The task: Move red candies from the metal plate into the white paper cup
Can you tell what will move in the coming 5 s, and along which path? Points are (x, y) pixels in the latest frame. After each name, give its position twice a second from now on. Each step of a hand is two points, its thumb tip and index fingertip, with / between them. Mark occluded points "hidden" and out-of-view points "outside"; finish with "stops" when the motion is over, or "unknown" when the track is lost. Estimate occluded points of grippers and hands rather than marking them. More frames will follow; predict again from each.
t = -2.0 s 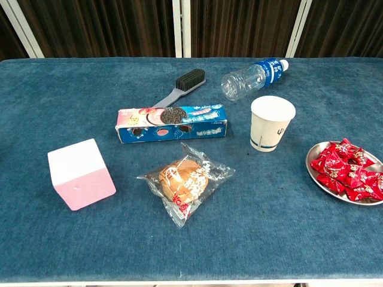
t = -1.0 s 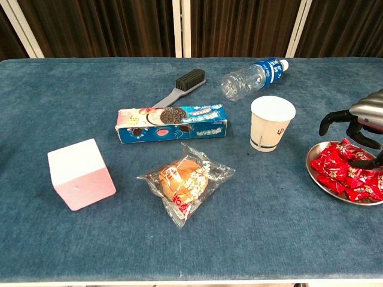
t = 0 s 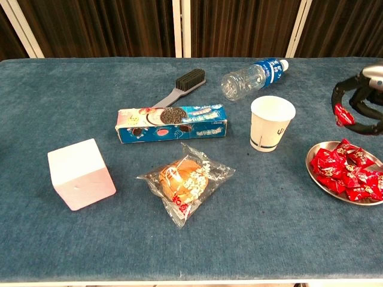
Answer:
red wrapped candy: (344, 115) (277, 91) hidden hidden hidden hidden hidden hidden hidden hidden hidden
red wrapped candy: (330, 163) (330, 163) (330, 163) (330, 163) (329, 163) (326, 151) (291, 92) hidden hidden hidden hidden
five-fingered robot hand: (345, 125)/(336, 111) (279, 102)/(271, 85) (308, 103)/(282, 70) (349, 176)/(321, 146) (338, 176)/(318, 154) (339, 153)/(333, 143) (303, 94)/(299, 85) (295, 104)/(279, 83) (348, 149)/(328, 126) (341, 168)/(324, 149) (331, 168)/(324, 153)

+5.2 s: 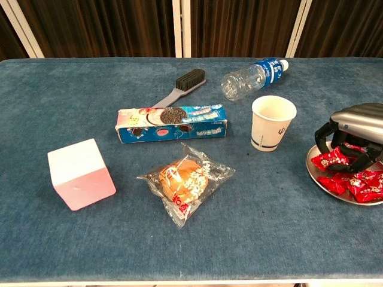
red wrapped candy: (330, 159) (323, 90) (279, 100) (264, 109) (264, 109) (264, 109) (264, 109) (264, 109) (264, 109) (266, 115) (267, 117)
red wrapped candy: (331, 185) (331, 185) (331, 185) (331, 185) (331, 185) (330, 185) (334, 173) (314, 140) (275, 96) (284, 118) hidden
five-fingered robot hand: (329, 167)/(326, 153) (321, 99)/(320, 85) (286, 100)/(279, 88) (312, 123)/(295, 106) (351, 176)/(329, 152) (340, 194)/(320, 172) (342, 184)/(327, 163) (320, 151)/(310, 130) (277, 106)/(273, 88) (287, 102)/(274, 84) (372, 137)/(358, 120)

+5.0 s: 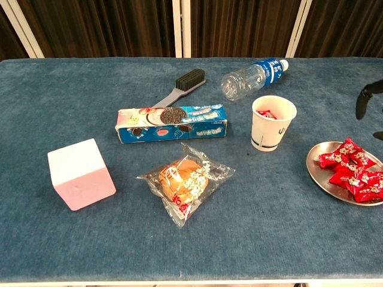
red wrapped candy: (333, 159) (333, 159) (331, 158) (332, 158) (331, 135) (312, 102) (275, 99) (271, 113) stops
red wrapped candy: (347, 148) (347, 148) (347, 150) (346, 151) (344, 152) (342, 152) (342, 152) (342, 152) (342, 152) (342, 152) (330, 127)
red wrapped candy: (348, 170) (348, 170) (347, 173) (348, 178) stops
five-fingered robot hand: (373, 135)/(359, 118) (354, 158)/(342, 144) (341, 162)/(330, 149) (334, 165)/(328, 151) (331, 144)/(328, 129) (313, 110)/(311, 95) (278, 100)/(274, 86) (311, 102)/(301, 89) (358, 134)/(347, 121) (353, 153)/(342, 140) (333, 132)/(328, 120)

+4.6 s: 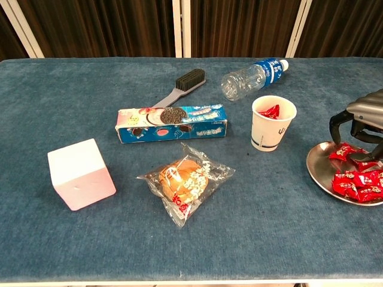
red wrapped candy: (342, 152) (325, 118) (303, 93) (270, 106) (270, 112) stops
red wrapped candy: (346, 178) (346, 178) (346, 178) (346, 178) (346, 178) (346, 178) (343, 176) (338, 172) (340, 139) (297, 98) (276, 99)
red wrapped candy: (345, 188) (345, 188) (345, 188) (345, 188) (345, 188) (345, 188) (342, 188) (336, 187) stops
five-fingered robot hand: (348, 155)/(337, 143) (328, 123)/(325, 111) (304, 99)/(306, 88) (278, 103)/(268, 90) (340, 150)/(324, 129) (356, 175)/(341, 154) (351, 182)/(338, 163) (344, 180)/(336, 164) (343, 149)/(342, 133) (299, 107)/(299, 91) (280, 102)/(273, 89)

